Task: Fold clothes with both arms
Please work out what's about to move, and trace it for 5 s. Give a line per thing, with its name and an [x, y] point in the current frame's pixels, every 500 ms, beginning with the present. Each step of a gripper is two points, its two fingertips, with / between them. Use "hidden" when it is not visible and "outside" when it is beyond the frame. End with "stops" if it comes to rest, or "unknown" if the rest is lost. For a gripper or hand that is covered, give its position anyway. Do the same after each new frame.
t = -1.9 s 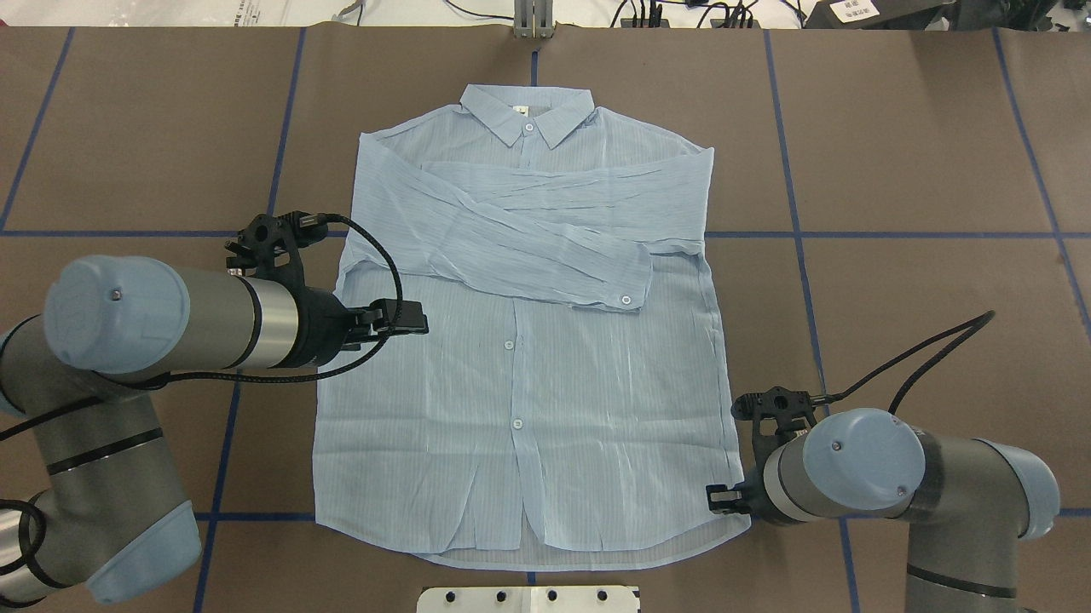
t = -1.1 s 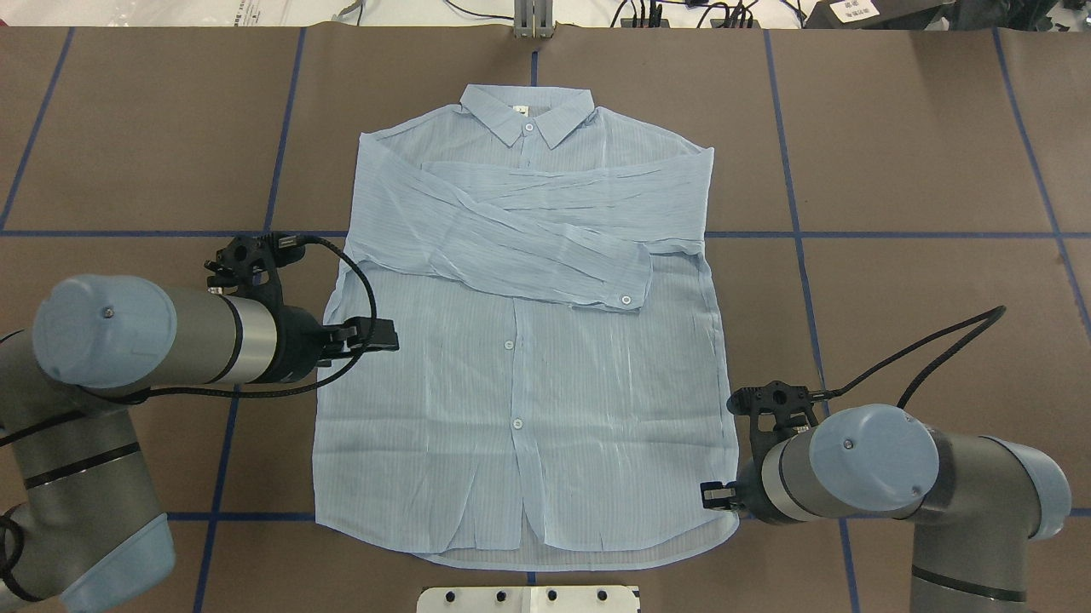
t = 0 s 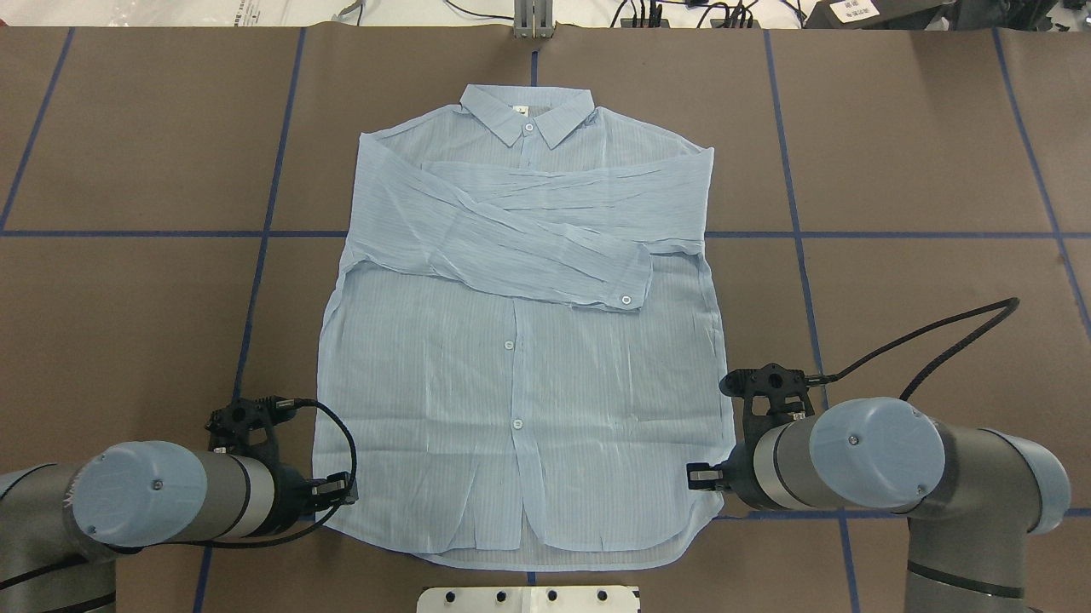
light blue button-up shirt: [528, 334] [528, 334] [527, 331] [526, 325] [526, 317] [524, 296] [523, 266] [522, 237] [522, 224] [523, 214] [523, 206]
robot's left gripper: [306, 505]/[356, 492] [327, 503]/[347, 498] [330, 496]/[331, 496] [317, 480]/[317, 480] [314, 466]/[314, 466] [307, 441]/[307, 441] [328, 375]/[329, 375] [321, 257]/[321, 256] [332, 208]/[332, 207] [344, 154]/[344, 154] [348, 132]/[348, 132]
robot's right gripper: [712, 481]/[712, 481] [714, 475]/[714, 475] [719, 456]/[720, 456] [721, 444]/[721, 444] [721, 433]/[721, 433] [726, 414]/[726, 414] [727, 366]/[727, 366] [712, 283]/[713, 283] [714, 205]/[714, 205] [711, 153]/[711, 153] [708, 130]/[709, 130]

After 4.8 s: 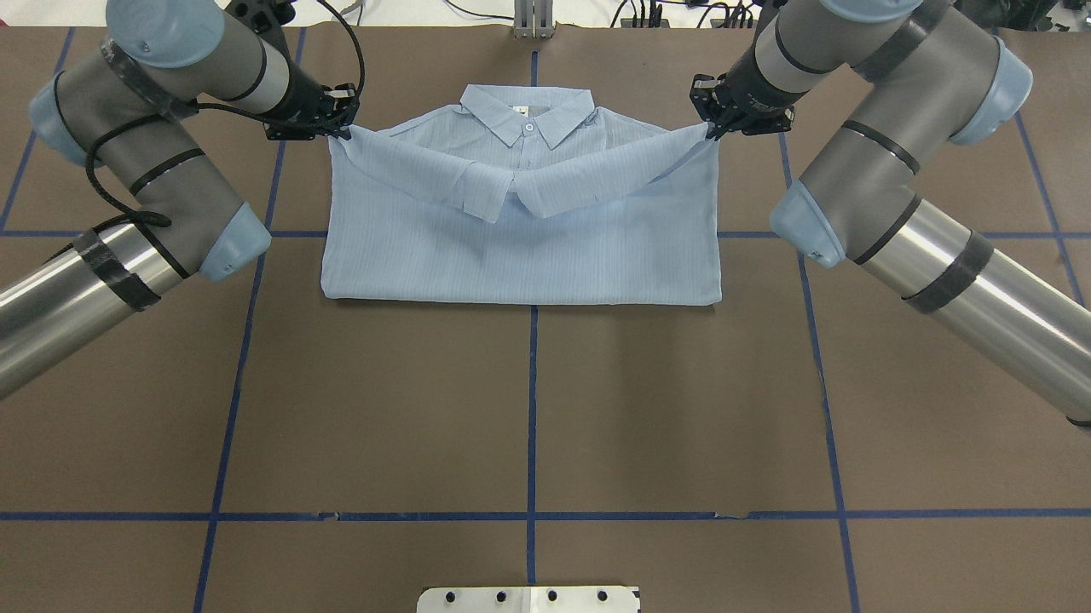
light blue button-up shirt: [523, 208] [523, 204] [523, 204] [523, 204] [523, 204] [523, 204] [523, 204] [523, 204] [523, 204] [523, 204] [556, 258]
robot's left gripper: [344, 135]/[345, 135] [352, 130]/[352, 130] [349, 134]/[349, 134] [350, 133]/[350, 133] [346, 135]/[357, 131] [322, 140]/[372, 121] [321, 139]/[373, 119] [319, 141]/[371, 121] [318, 142]/[370, 122] [316, 144]/[368, 125] [310, 146]/[362, 127]
robot's right gripper: [711, 133]/[712, 133] [697, 124]/[697, 124] [698, 129]/[698, 129] [705, 135]/[705, 135] [701, 137]/[712, 139] [698, 147]/[747, 156] [685, 203]/[742, 213] [679, 258]/[733, 265] [692, 271]/[712, 274] [705, 275]/[705, 275] [738, 342]/[739, 342]

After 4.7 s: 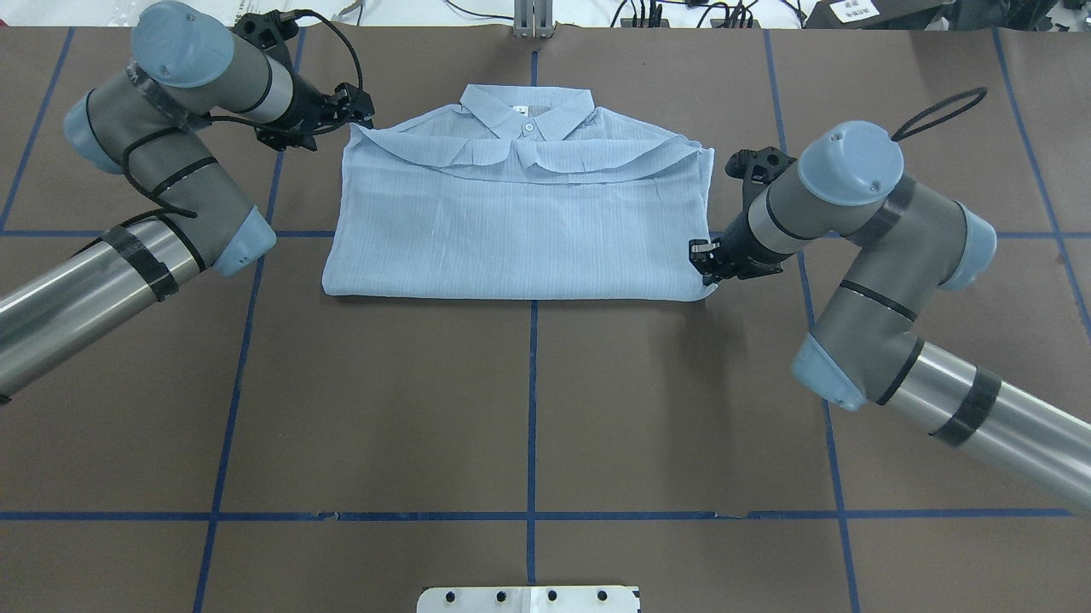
light blue button-up shirt: [523, 204] [575, 291] [626, 377] [652, 420] stops
robot's left gripper: [316, 144]/[367, 125] [307, 148]/[359, 128] [303, 151]/[354, 132] [307, 158]/[358, 136] [348, 191]/[401, 169] [417, 299]/[472, 274] [433, 356]/[484, 334] [420, 365]/[470, 343] [417, 373]/[466, 351] [428, 375]/[464, 359] [454, 371]/[454, 370]
robot's right gripper: [712, 291]/[712, 291] [754, 383]/[755, 383] [772, 564]/[772, 564] outside [723, 569]/[792, 559] [719, 478]/[790, 477] [723, 459]/[793, 459] [718, 456]/[789, 457] [720, 452]/[790, 453] [722, 448]/[792, 450] [725, 439]/[795, 442]

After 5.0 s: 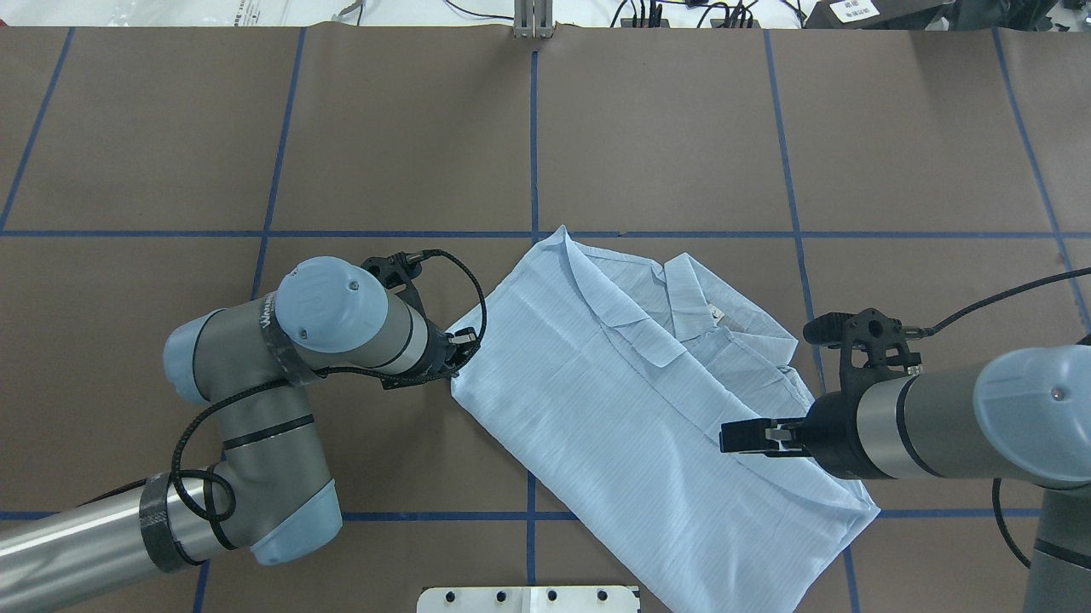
light blue button-up shirt: [655, 419] [637, 403] [606, 374] [564, 324] [549, 300] stops
robot's left gripper: [453, 370]/[454, 370] [445, 342]/[445, 342] [434, 233]/[434, 232] [433, 144]/[433, 144] [444, 124]/[446, 123] [404, 126]/[446, 117] [362, 148]/[419, 139] [341, 179]/[400, 171] [347, 193]/[407, 185] stops
robot's right gripper: [724, 440]/[794, 442] [728, 422]/[798, 427] [725, 396]/[793, 403] [708, 387]/[775, 394] [704, 386]/[771, 393] [677, 383]/[743, 389] [623, 401]/[689, 402] [569, 415]/[636, 409] [571, 433]/[636, 420] [579, 446]/[642, 430] [588, 443]/[650, 425]

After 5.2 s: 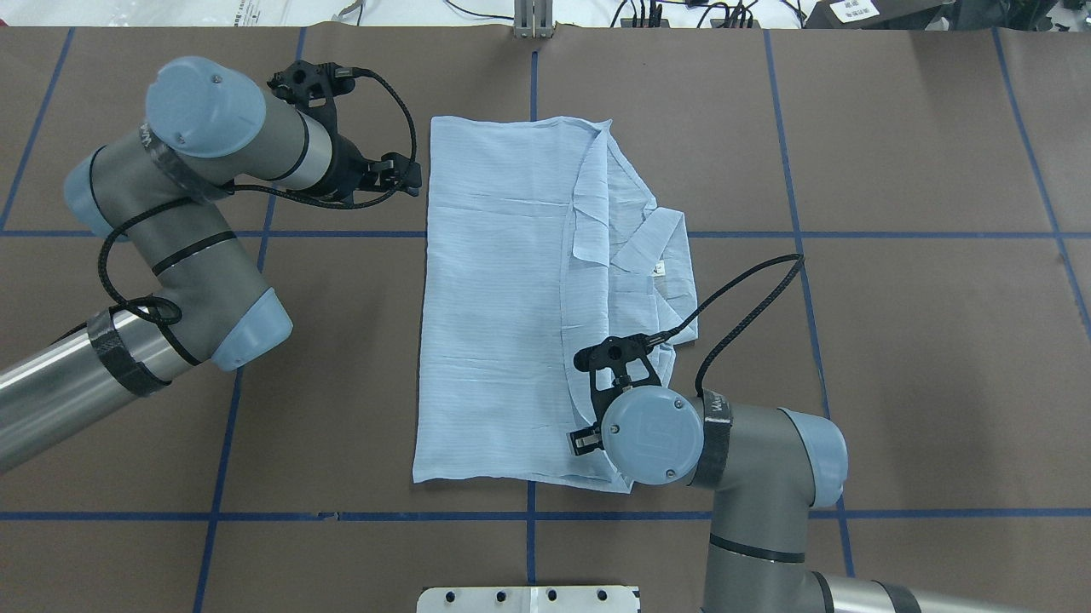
robot's left gripper: [353, 197]/[413, 189] [356, 196]/[415, 189] [358, 196]/[418, 188] [391, 256]/[450, 244] [407, 393]/[470, 375] [412, 456]/[475, 435] [407, 464]/[465, 443] [414, 478]/[462, 461] [424, 475]/[459, 463] [426, 471]/[458, 460] [422, 465]/[454, 454]
robot's right gripper: [595, 435]/[656, 417] [641, 423]/[703, 406] [704, 413]/[768, 397] [690, 402]/[758, 388] [666, 403]/[736, 398] [657, 409]/[728, 406] stops

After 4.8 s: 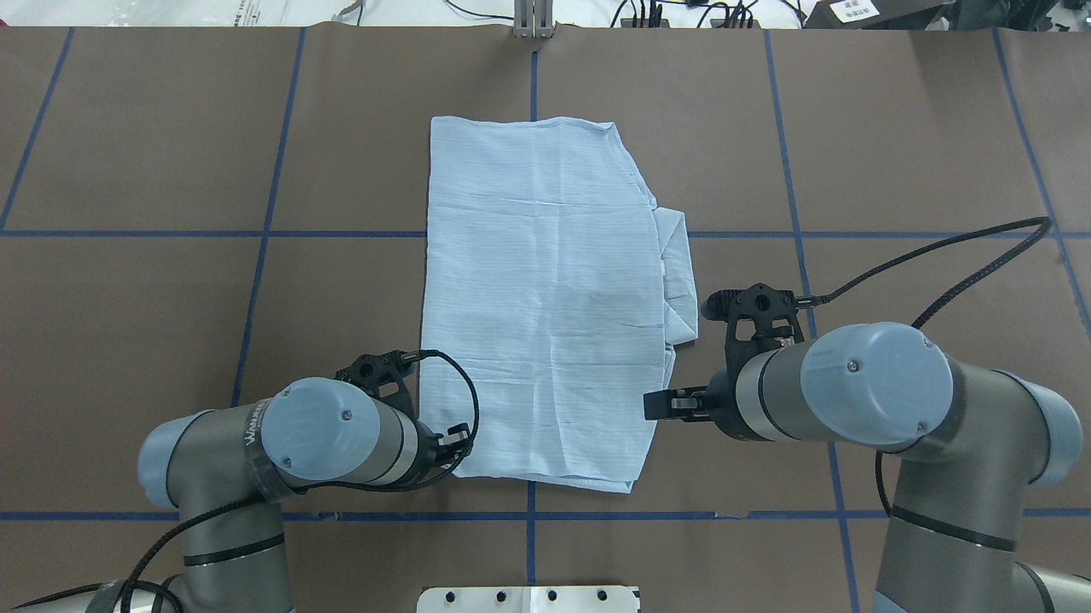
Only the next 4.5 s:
robot's left gripper: [423, 467]/[455, 456] [422, 464]/[451, 453] [436, 459]/[439, 458] [448, 455]/[448, 455] stops
robot's right gripper: [658, 408]/[729, 406] [659, 409]/[729, 406] [660, 409]/[730, 406] [650, 415]/[721, 418] [602, 442]/[670, 466] [590, 440]/[648, 483] [582, 455]/[637, 498] stops

